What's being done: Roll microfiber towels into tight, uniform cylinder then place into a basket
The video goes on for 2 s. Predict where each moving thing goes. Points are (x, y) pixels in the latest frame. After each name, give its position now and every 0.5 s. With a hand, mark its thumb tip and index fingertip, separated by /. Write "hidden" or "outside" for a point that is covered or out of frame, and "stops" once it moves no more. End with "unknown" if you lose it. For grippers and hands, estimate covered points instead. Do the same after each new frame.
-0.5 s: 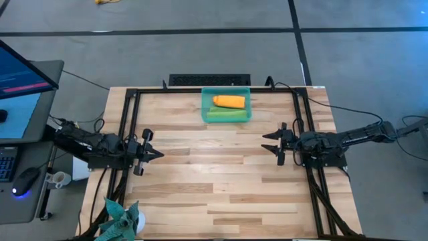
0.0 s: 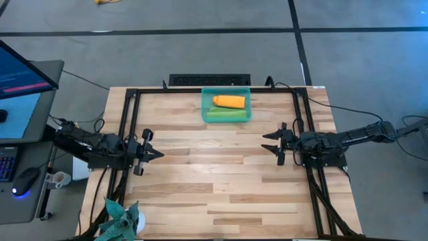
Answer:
human hand: outside outside outside (0, 221)/(6, 208) (7, 196)/(18, 183)

